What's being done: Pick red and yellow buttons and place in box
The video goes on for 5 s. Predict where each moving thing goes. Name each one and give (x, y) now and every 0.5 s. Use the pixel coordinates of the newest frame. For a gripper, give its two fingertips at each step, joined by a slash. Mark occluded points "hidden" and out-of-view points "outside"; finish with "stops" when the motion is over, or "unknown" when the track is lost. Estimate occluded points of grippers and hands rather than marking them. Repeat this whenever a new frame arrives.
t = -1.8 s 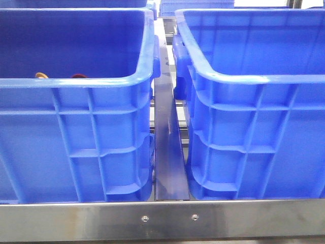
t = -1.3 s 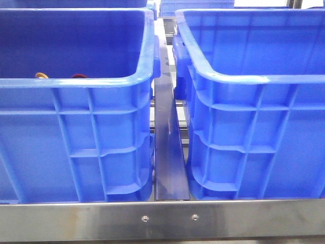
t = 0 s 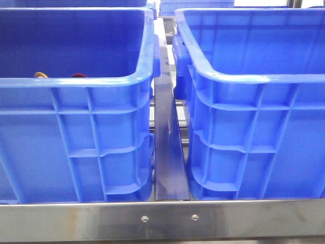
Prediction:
yellow push button: (35, 87) (35, 87) (35, 87) (34, 86) (33, 67) (41, 27) (94, 9) (159, 7) (182, 8) stops
left gripper: outside outside (9, 90)/(38, 88) (13, 100)/(32, 97) (18, 84)/(28, 78) (25, 48)/(40, 37) (79, 30)/(93, 19) (146, 31)/(159, 19) (168, 33)/(180, 19) stops

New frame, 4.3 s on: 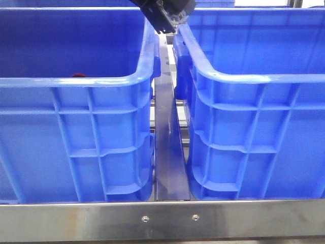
yellow push button: (182, 8) (182, 8) (182, 8) (182, 8) (182, 8) (182, 8) (181, 5) (195, 1) (260, 8) (264, 34) (267, 61)
left gripper: (168, 33)/(180, 19) (168, 33)/(180, 19) (168, 33)/(180, 19) (168, 33)/(180, 19) (168, 33)/(180, 19) (168, 33)/(180, 19) (165, 31)/(181, 18) (148, 18)/(190, 10) (147, 18)/(194, 8) stops
right gripper: outside outside outside outside outside (188, 0)/(197, 3) (185, 0)/(193, 1) outside outside outside (256, 61)/(278, 65)

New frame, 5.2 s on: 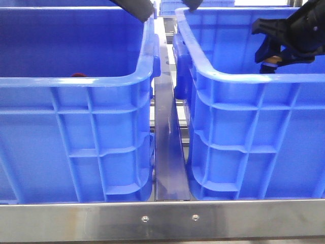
red push button: (76, 88) (76, 88) (76, 88) (76, 88) (76, 88) (76, 88) (76, 88) (76, 88) (75, 88) (77, 82) (90, 45)
left gripper: (147, 20)/(193, 10) (147, 19)/(194, 8) (148, 18)/(195, 7) (140, 20)/(188, 10) (99, 30)/(152, 27) (64, 43)/(119, 44) (50, 66)/(102, 66) (36, 90)/(85, 88) (47, 97)/(78, 95) (60, 96)/(75, 93) (76, 64)/(90, 57)
right gripper: (256, 61)/(278, 65) (254, 51)/(282, 57) (251, 42)/(284, 50) outside outside outside outside outside outside outside outside

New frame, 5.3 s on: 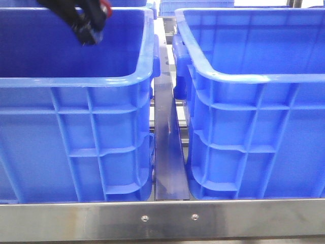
red push button: (98, 21) (133, 13) (168, 4) (173, 3) (173, 3) (175, 2) (176, 1) (175, 0) (212, 4) (269, 22) (295, 51)
left gripper: (85, 44)/(99, 36) (120, 34)/(133, 26) (155, 23)/(167, 16) (161, 23)/(172, 15) (161, 24)/(173, 16) (163, 22)/(174, 14) (164, 19)/(175, 12) (162, 18)/(176, 10) (151, 12)/(182, 4) (143, 10)/(185, 2) (142, 11)/(184, 3)
right gripper: outside outside outside outside outside outside outside outside outside (286, 9)/(304, 17) (289, 32)/(308, 38)

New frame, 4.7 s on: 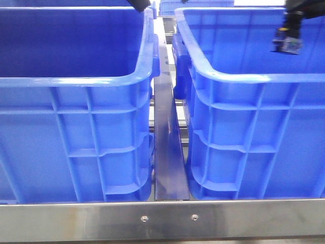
red push button: (290, 33) (299, 64) (295, 72) hidden hidden hidden hidden hidden hidden hidden hidden
left gripper: (142, 11)/(184, 3) (142, 12)/(184, 3) (142, 12)/(184, 3) (142, 12)/(184, 3) (138, 8)/(173, 3) (128, 7)/(160, 2) (119, 7)/(150, 0) outside outside outside outside
right gripper: (286, 9)/(304, 17) (292, 49)/(311, 54) (285, 58)/(309, 63) (279, 58)/(307, 65) (284, 24)/(306, 29) outside outside outside outside outside outside

